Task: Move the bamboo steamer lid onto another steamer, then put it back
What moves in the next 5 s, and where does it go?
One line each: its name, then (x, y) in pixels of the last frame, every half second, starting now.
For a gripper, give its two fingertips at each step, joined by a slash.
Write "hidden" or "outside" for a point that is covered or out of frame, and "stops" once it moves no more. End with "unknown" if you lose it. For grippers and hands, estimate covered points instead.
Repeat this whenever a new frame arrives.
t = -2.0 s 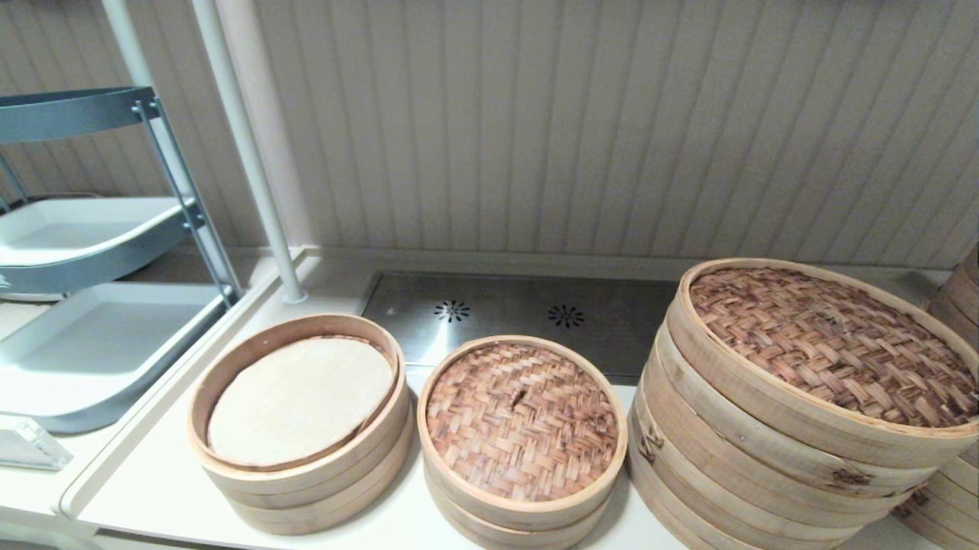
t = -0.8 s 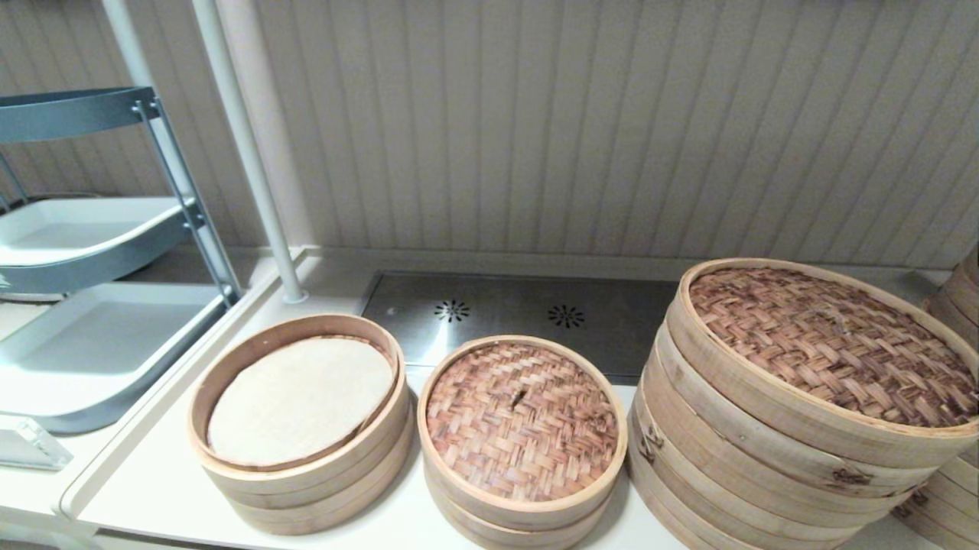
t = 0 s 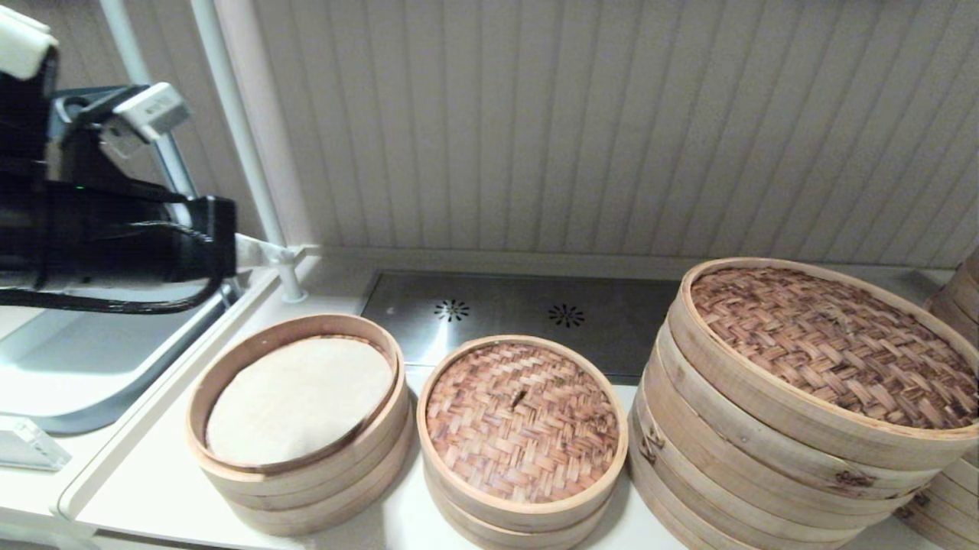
robot's left gripper: (287, 257)/(288, 257) (429, 321)/(431, 322) (457, 344)/(497, 349) (467, 353)/(527, 367) (482, 367)/(549, 387) (495, 376)/(565, 403) (494, 381)/(565, 409) (512, 385)/(546, 399) (528, 391)/(530, 392) (527, 382)/(530, 383) (530, 369)/(532, 369)

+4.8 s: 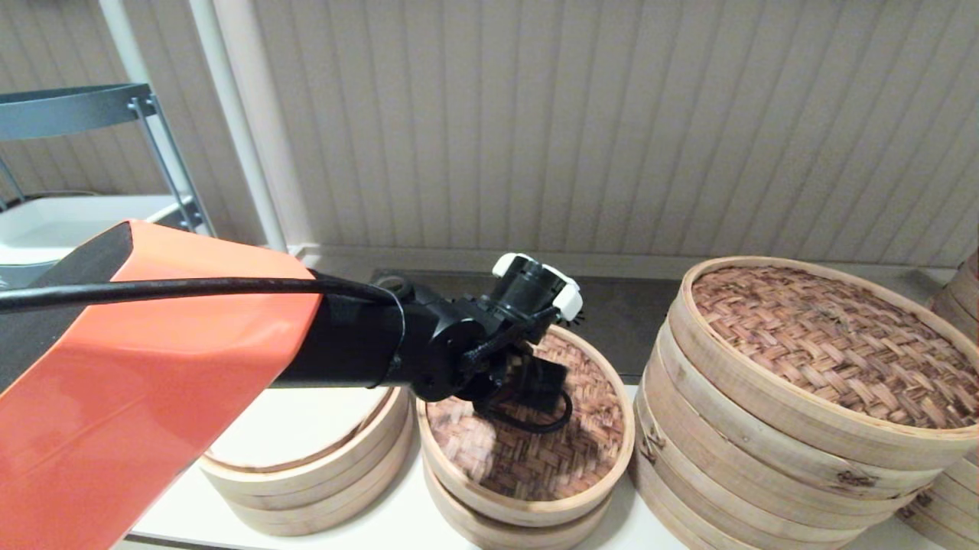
small woven bamboo steamer lid: (526, 422) (531, 400) (503, 380) (470, 359) (393, 358) (325, 366) (297, 370) (283, 373) (283, 375) stops
robot's left gripper: (529, 374)/(531, 375) (532, 354)/(534, 354) (518, 332)/(521, 333) (472, 310)/(475, 311) (402, 308)/(404, 308) (331, 315)/(334, 315) (302, 321)/(304, 321) (291, 327)/(293, 327) stops

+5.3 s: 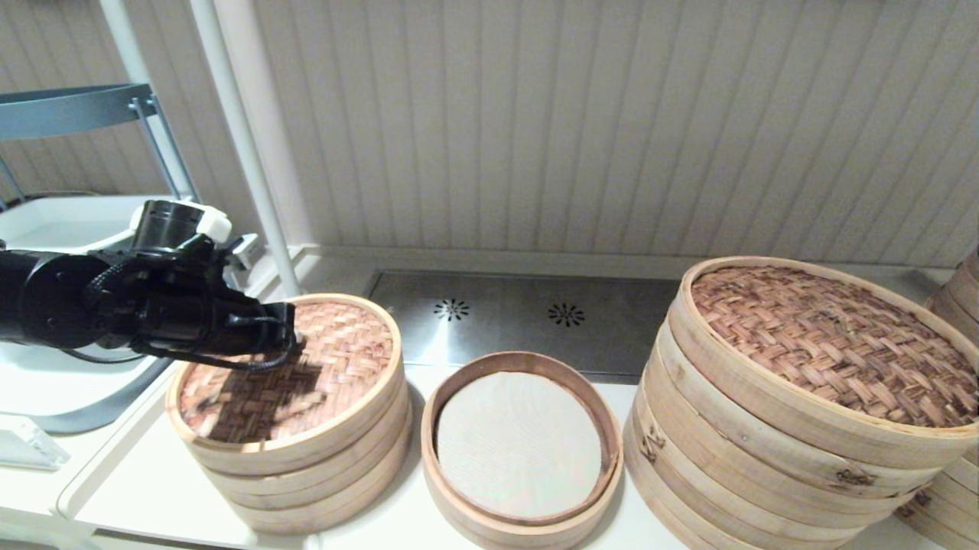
robot's left gripper: (292, 334)/(294, 334) (293, 335)/(295, 335) (271, 333)/(312, 330) (236, 303)/(273, 300) (143, 329)/(145, 329) (52, 498)/(54, 498) outside outside outside stops

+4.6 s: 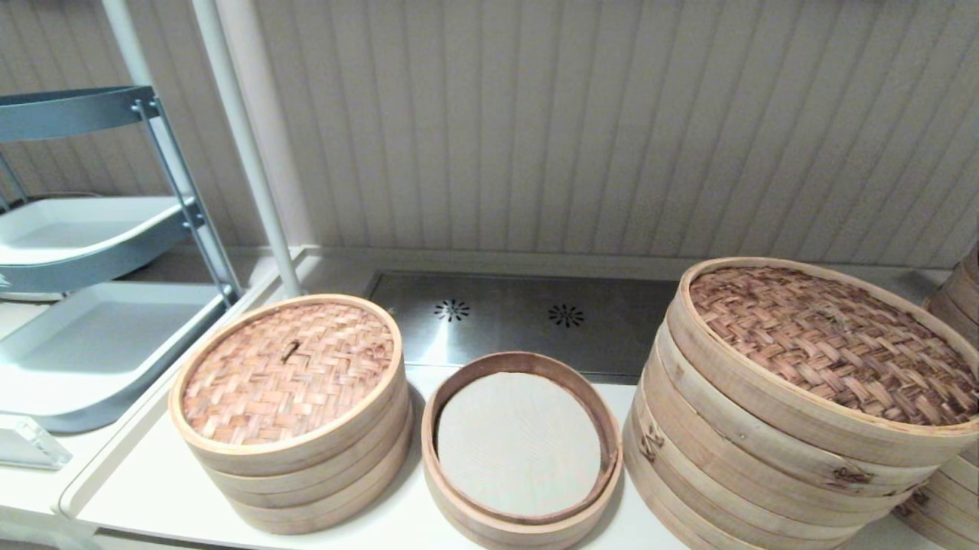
robot's left gripper: outside outside outside (132, 350)/(134, 350) (202, 357)/(204, 357) (218, 350)/(247, 352) (235, 347)/(291, 356) (251, 348)/(314, 361) (253, 349)/(320, 362) (254, 343)/(322, 356) (267, 347)/(310, 354)

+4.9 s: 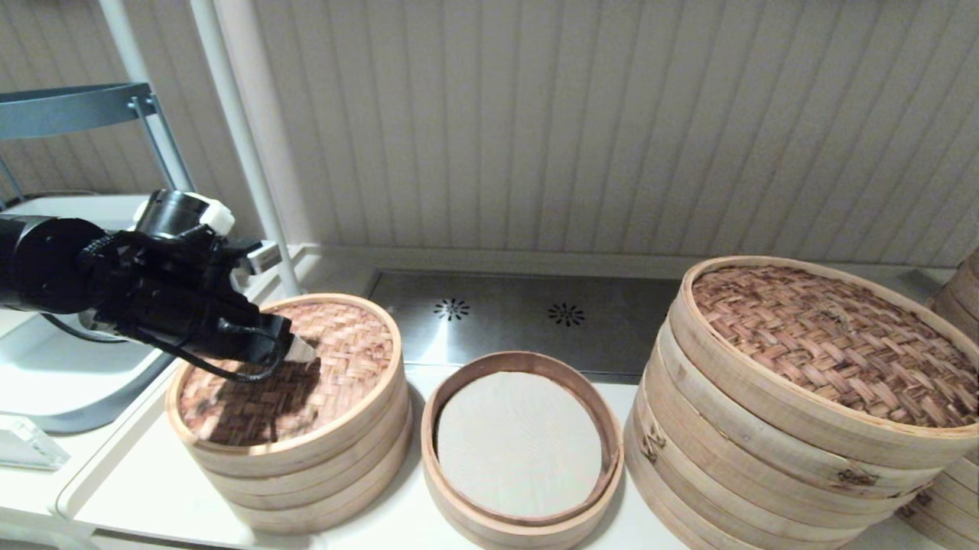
small woven bamboo steamer lid: (286, 383) (286, 383) (283, 379) (276, 372) (275, 368) (290, 356) (340, 348) (391, 355) (453, 372) (494, 391) (508, 403)
robot's left gripper: (264, 346)/(313, 355) (286, 349)/(288, 349) (280, 343)/(282, 343) (276, 330)/(278, 330) (275, 322)/(278, 323) (294, 309)/(296, 309) (340, 300)/(343, 300) (394, 302)/(397, 302) (448, 319)/(451, 320) (491, 336)/(493, 337) (515, 356)/(518, 357)

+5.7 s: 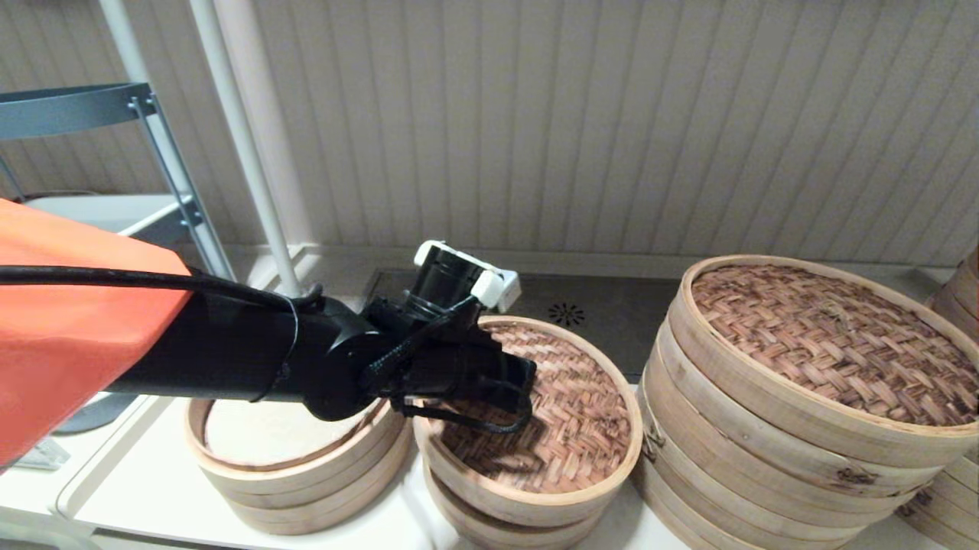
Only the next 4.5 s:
robot's left gripper: (526, 374)/(528, 375) (525, 388)/(527, 389) (524, 397)/(526, 398) (525, 388)/(527, 389) (524, 384)/(526, 385) (520, 379)/(522, 380) (518, 389)/(520, 389) (515, 394)/(518, 395) (504, 389)/(528, 397) (485, 357)/(539, 374)

